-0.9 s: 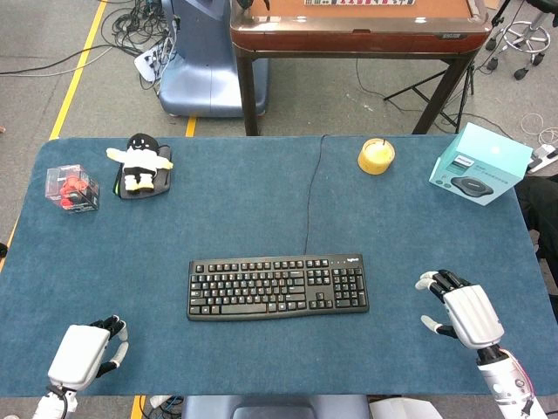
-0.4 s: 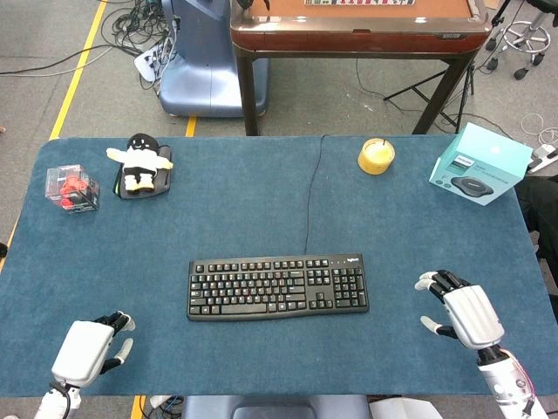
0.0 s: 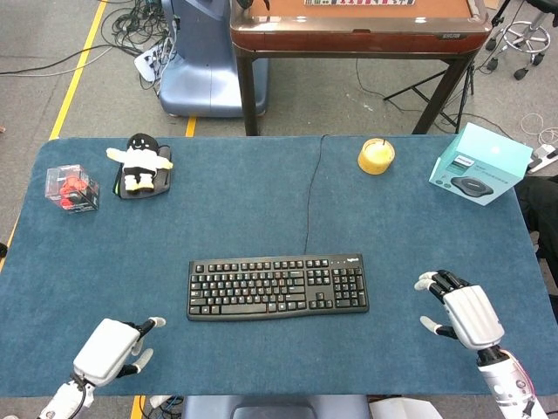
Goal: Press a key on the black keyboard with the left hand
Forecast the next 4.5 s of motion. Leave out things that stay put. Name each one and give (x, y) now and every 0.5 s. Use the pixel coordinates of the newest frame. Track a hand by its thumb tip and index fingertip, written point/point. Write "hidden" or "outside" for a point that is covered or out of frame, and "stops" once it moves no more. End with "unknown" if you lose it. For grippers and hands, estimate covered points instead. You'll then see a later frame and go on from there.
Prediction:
left white robot hand: (151, 351)/(164, 322) (181, 350)/(204, 316) (189, 346)/(213, 310) (199, 343)/(221, 307) (188, 345)/(210, 309) (185, 345)/(207, 309) (183, 347)/(206, 311) (185, 347)/(207, 312) (177, 345)/(198, 306) (133, 332)/(139, 310)
right white robot hand: (422, 319)/(416, 286) (425, 317)/(420, 285) (428, 315)/(423, 283) (431, 313)/(427, 281) (431, 314)/(426, 282) (429, 314)/(425, 283) stops

